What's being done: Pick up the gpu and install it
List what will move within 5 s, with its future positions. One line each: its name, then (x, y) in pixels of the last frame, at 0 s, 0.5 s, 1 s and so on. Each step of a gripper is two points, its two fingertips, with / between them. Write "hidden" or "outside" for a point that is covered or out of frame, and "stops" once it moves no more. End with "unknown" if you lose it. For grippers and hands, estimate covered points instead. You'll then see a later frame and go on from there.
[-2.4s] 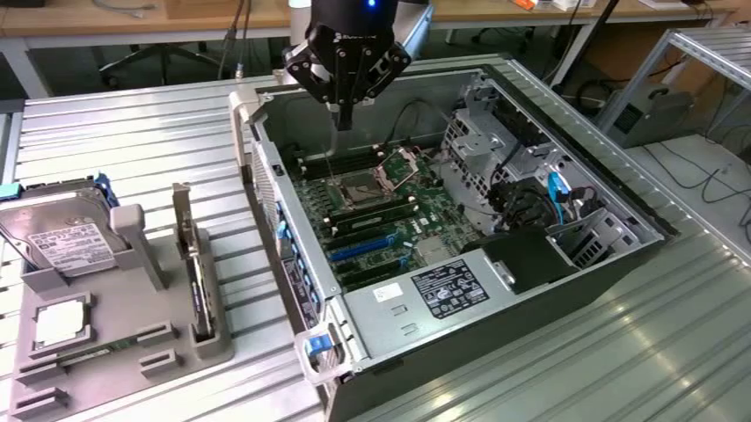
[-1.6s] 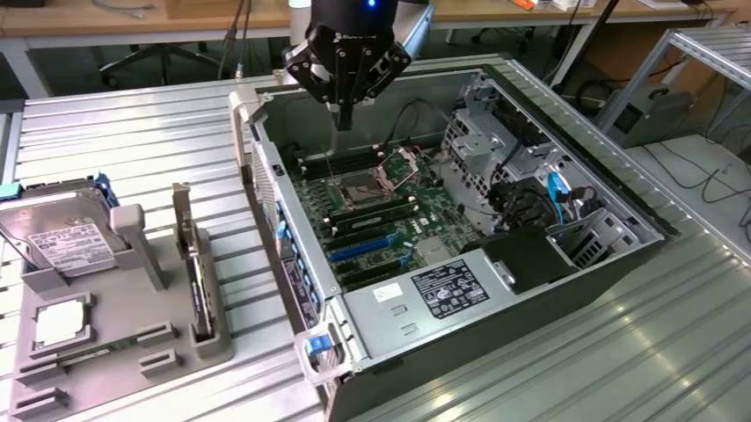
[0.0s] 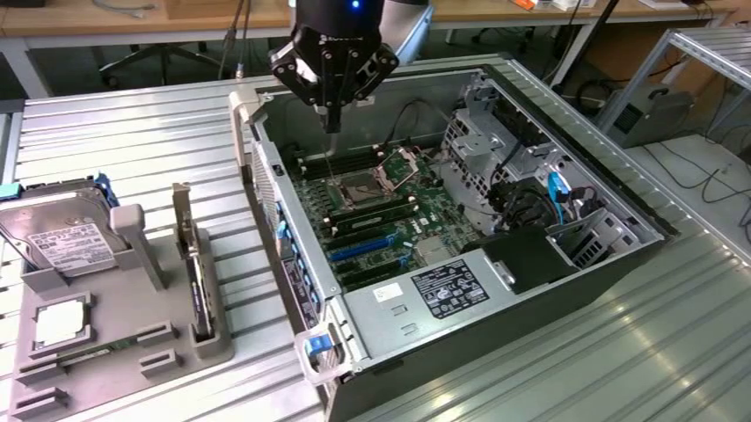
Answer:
gripper: (332, 126)/(331, 126) (329, 126)/(328, 127) (326, 127)/(326, 127) (324, 128)/(324, 128) (322, 128)/(322, 128) (318, 130)/(317, 130) (314, 131)/(313, 131) (312, 132)/(311, 132) (310, 132)/(310, 132) (307, 133)/(307, 133) (303, 134)/(302, 134)

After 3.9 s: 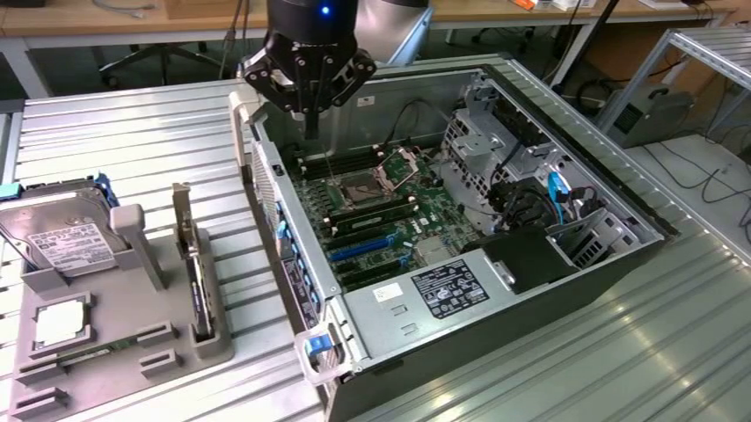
gripper: (310, 132)/(310, 132) (308, 133)/(307, 133) (303, 134)/(303, 134) (299, 135)/(299, 135) (296, 136)/(295, 136) (292, 137)/(292, 137) (288, 138)/(288, 138) (286, 139)/(285, 139) stops

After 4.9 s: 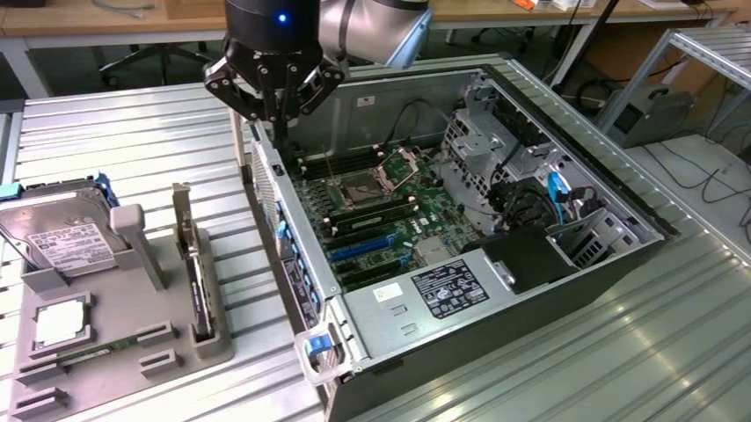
gripper: (281, 140)/(280, 141) (278, 141)/(277, 141) (272, 143)/(272, 143) (267, 145)/(266, 145) (262, 146)/(261, 146) (257, 147)/(257, 147) (252, 148)/(252, 149) (247, 150)/(246, 150) (243, 151)/(242, 151) (239, 152)/(239, 152) (234, 154)/(233, 154)

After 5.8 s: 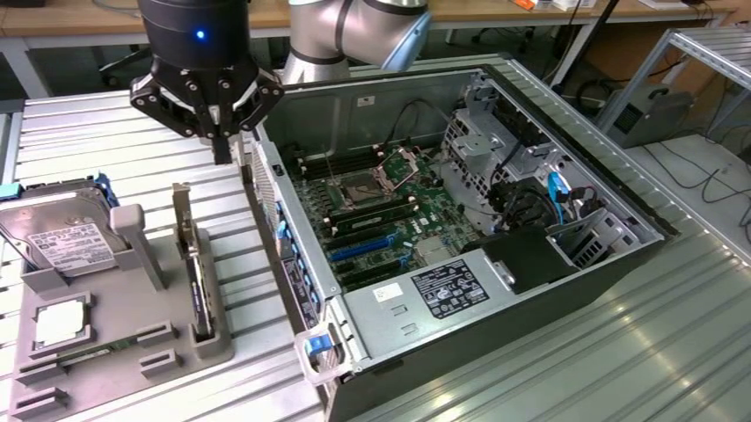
gripper: (225, 156)/(225, 156) (220, 158)/(219, 158) (216, 159)/(215, 159) (212, 160)/(211, 160) (207, 161)/(206, 162) (201, 163)/(201, 163) (195, 165)/(194, 165) (191, 166)/(190, 166) (186, 168)/(185, 168) (183, 169)/(182, 169) (180, 169)/(179, 169)

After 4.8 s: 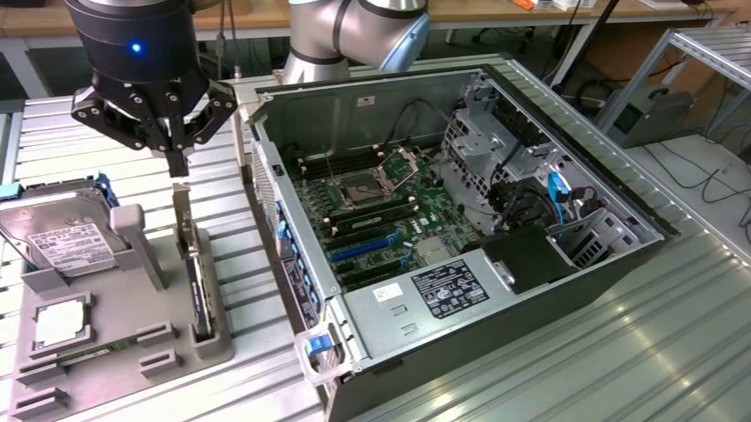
gripper: (181, 169)/(180, 169) (178, 170)/(178, 170) (176, 171)/(175, 171) (174, 171)/(173, 172) (173, 172)/(172, 172) (172, 172)/(172, 172) (174, 177)/(173, 177) (175, 183)/(174, 183) (175, 185)/(175, 185) stops

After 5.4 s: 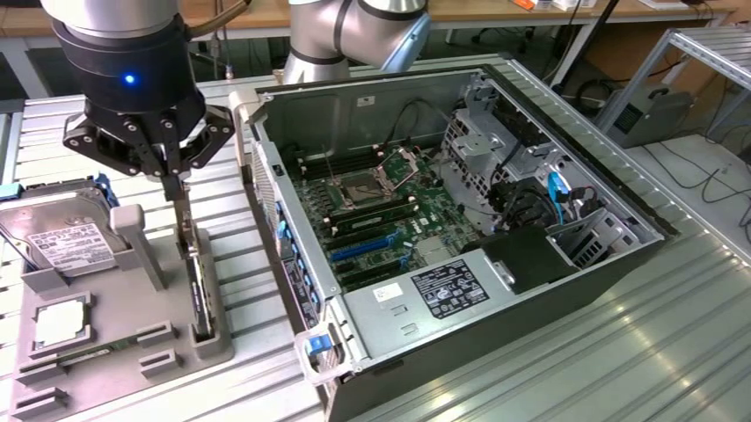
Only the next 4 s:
gripper: (177, 192)/(177, 192) (178, 195)/(177, 195) (179, 201)/(178, 201) (180, 206)/(179, 206) (181, 211)/(180, 211) (182, 215)/(181, 215) (182, 218)/(182, 218) stops

